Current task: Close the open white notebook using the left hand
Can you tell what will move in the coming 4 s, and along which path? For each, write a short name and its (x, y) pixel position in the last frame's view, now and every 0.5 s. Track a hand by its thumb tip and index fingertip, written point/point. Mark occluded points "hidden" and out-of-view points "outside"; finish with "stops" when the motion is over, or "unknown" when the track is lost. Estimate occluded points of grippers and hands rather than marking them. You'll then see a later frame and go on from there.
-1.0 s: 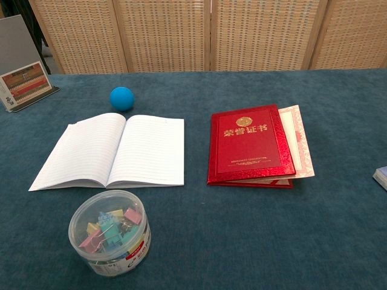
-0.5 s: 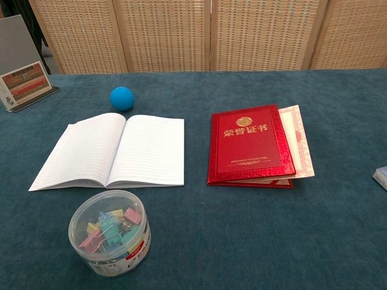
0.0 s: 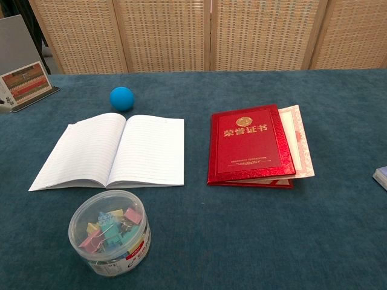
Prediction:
white lined notebook: (114, 152) (114, 152) (114, 152) (114, 152) (115, 151) (118, 147) (123, 141) (143, 146) (152, 149)
left robot hand: (0, 181)/(11, 110) (41, 187)/(68, 115) (48, 191)/(73, 123) (53, 190)/(76, 127) (56, 186)/(77, 127) (55, 167)/(79, 125) (66, 152)/(98, 114) (104, 153)/(159, 118) (104, 139)/(156, 80)

